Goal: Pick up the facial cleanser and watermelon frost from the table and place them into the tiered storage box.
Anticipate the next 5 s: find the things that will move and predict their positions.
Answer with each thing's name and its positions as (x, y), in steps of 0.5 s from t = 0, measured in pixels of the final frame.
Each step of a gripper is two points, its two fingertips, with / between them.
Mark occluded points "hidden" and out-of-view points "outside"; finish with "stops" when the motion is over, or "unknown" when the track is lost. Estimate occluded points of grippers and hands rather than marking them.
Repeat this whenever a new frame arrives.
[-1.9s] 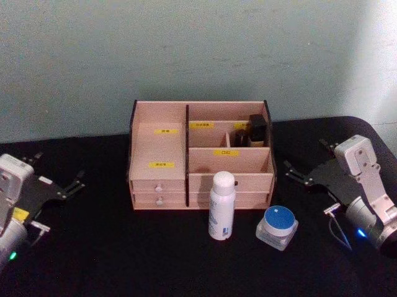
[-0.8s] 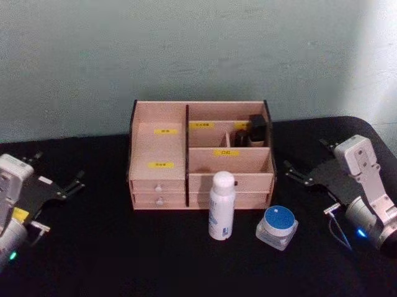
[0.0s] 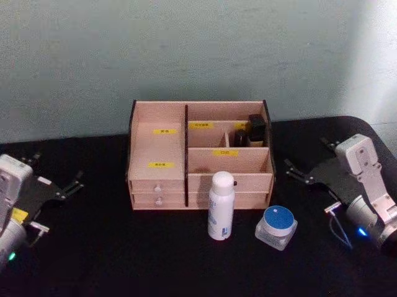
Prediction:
robot's right gripper: (288, 162)/(322, 141) (296, 158)/(331, 136) (277, 186)/(307, 156) (250, 221)/(274, 186) (234, 225)/(255, 192) (220, 218)/(241, 187) (211, 211)/(233, 182) (206, 210)/(228, 182) (206, 211)/(228, 184) (206, 210)/(227, 184) (210, 204)/(223, 188)

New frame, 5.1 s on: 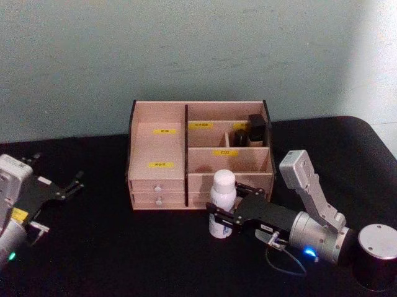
white spray bottle: (223, 204) (222, 203) (227, 169) (224, 125) (217, 109) (218, 108) (217, 113) (215, 119) (216, 123) stops
robot's right gripper: (210, 204)/(223, 188) (209, 204)/(222, 187) (214, 169)/(228, 153) (211, 123)/(227, 109) (204, 106)/(221, 94) (206, 105)/(222, 94) (205, 109)/(221, 98) (203, 120)/(218, 109) (204, 125)/(219, 113) stops

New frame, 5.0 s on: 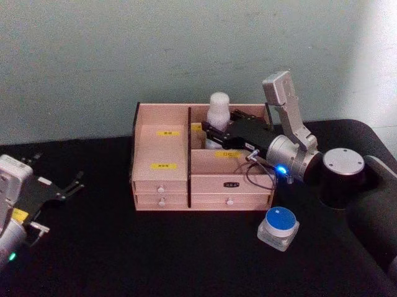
robot's right gripper: (205, 127)/(221, 115) (201, 131)/(227, 113) (205, 127)/(231, 109) (215, 116)/(242, 97) (228, 115)/(256, 94) (248, 130)/(276, 107) (260, 155)/(287, 130) (270, 182)/(297, 156) (281, 204)/(307, 177) (284, 220)/(309, 193) (278, 231)/(302, 205)

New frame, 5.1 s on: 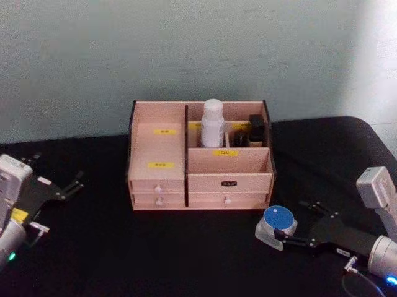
robot's right gripper: (277, 232)/(301, 206) (272, 235)/(295, 209) (270, 235)/(292, 209) (268, 234)/(290, 209) (267, 233)/(289, 209) (267, 233)/(289, 209) (268, 232)/(288, 209) (270, 229)/(285, 211) (269, 229)/(285, 212) (269, 229)/(285, 211) (269, 226)/(284, 208)

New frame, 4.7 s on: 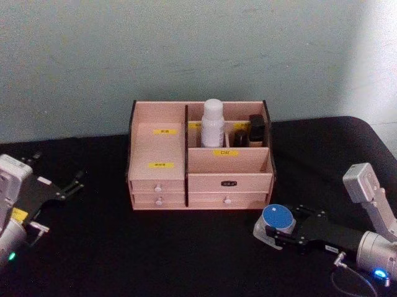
clear cream jar with blue lid: (275, 227) (272, 223) (257, 218) (235, 206) (215, 192) (196, 176) (176, 160) (168, 154) (163, 150) (158, 145) (157, 146)
robot's right gripper: (269, 228)/(285, 210) (267, 225)/(282, 205) (253, 220)/(267, 200) (231, 211)/(244, 189) (212, 196)/(225, 174) (189, 182)/(203, 161) (171, 162)/(186, 143) (155, 154)/(170, 136) (148, 150)/(165, 133) (150, 146)/(167, 130) (150, 146)/(167, 131)

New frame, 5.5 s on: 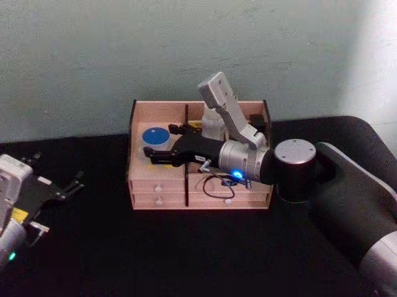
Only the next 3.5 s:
robot's right gripper: (147, 150)/(170, 128) (149, 146)/(173, 122) (174, 167)/(197, 139) (233, 181)/(258, 156) (301, 140)/(338, 132) (303, 153)/(341, 146) stops

